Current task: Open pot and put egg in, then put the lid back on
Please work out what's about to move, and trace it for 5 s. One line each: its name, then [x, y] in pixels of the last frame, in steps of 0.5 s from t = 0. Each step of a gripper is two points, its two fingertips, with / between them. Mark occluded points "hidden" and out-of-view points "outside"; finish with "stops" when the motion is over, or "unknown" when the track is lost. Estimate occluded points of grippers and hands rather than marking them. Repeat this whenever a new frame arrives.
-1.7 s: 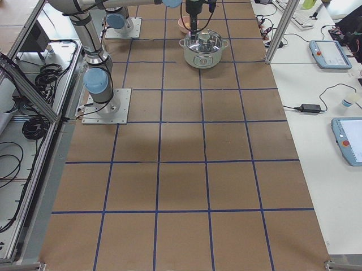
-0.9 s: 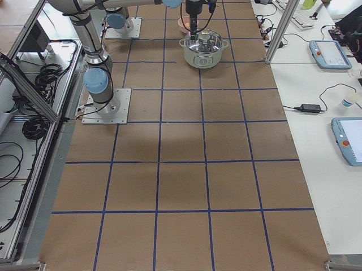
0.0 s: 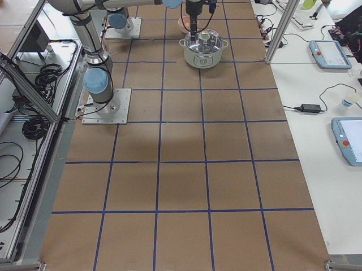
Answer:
robot's left gripper: outside/[186, 5] [185, 5]/[185, 12] [187, 11]/[186, 18] [191, 15]/[187, 22] [191, 18]/[185, 24] [190, 21]/[183, 26] [190, 21]/[183, 27] [192, 23]/[183, 27] stops

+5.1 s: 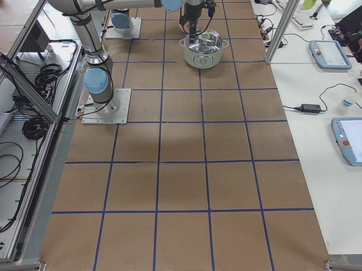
robot's left gripper: [191, 25]/[182, 29] [191, 26]/[182, 29] [189, 27]/[183, 29] [188, 28]/[184, 30] [189, 27]/[185, 29] [190, 21]/[186, 23] [192, 13]/[188, 16] [194, 9]/[191, 12] [192, 4]/[190, 7] stops
robot's right gripper: [191, 32]/[192, 43] [191, 32]/[192, 43] [191, 32]/[191, 43] [191, 31]/[191, 42] [191, 31]/[191, 42] [191, 31]/[192, 42] [191, 31]/[191, 41] [191, 31]/[191, 42] [193, 34]/[193, 45] [196, 40]/[195, 52] [196, 40]/[195, 52]

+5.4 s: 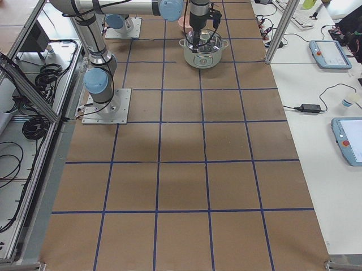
robot's left gripper: [191, 0]/[190, 3] outside outside outside outside outside outside outside outside outside/[191, 2] [197, 9]/[197, 13]
robot's right gripper: [196, 40]/[195, 52] [195, 42]/[194, 53] [199, 34]/[199, 46] [202, 24]/[202, 34] [206, 20]/[205, 30] [207, 24]/[206, 34] [206, 30]/[205, 38] [205, 32]/[204, 38] [205, 27]/[205, 32] [207, 23]/[207, 28] [206, 28]/[205, 35]

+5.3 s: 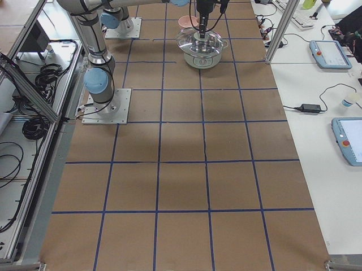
glass pot lid: [200, 42] [198, 44] [196, 43] [195, 43] [193, 43] [192, 45] [192, 46] [192, 43] [197, 37] [201, 32] [202, 35]
robot's left gripper: [202, 21]/[202, 24] [207, 30]/[207, 34] [207, 36]/[206, 40] [206, 37]/[205, 42] [207, 32]/[206, 39] [207, 14]/[207, 21] outside/[198, 1] outside stops
robot's right gripper: [203, 31]/[202, 37] [201, 34]/[200, 41] [200, 33]/[199, 40] [199, 32]/[197, 38] [196, 34]/[195, 41] [195, 36]/[194, 42] [195, 36]/[194, 42] [196, 33]/[195, 39] [200, 24]/[200, 30] [203, 23]/[203, 28] [205, 29]/[205, 34]

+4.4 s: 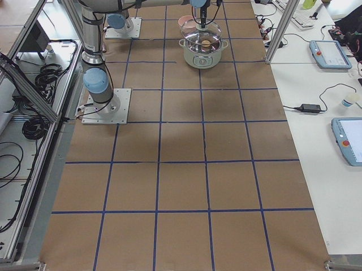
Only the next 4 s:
glass pot lid: [201, 32] [202, 34] [203, 37] [204, 40] stops
robot's right gripper: [203, 22]/[203, 28] [205, 28]/[205, 34] [205, 31]/[205, 36] [207, 30]/[207, 36] [209, 31]/[209, 37] [211, 27]/[211, 34] [217, 25]/[216, 35] [207, 33]/[206, 45] [201, 39]/[200, 51]

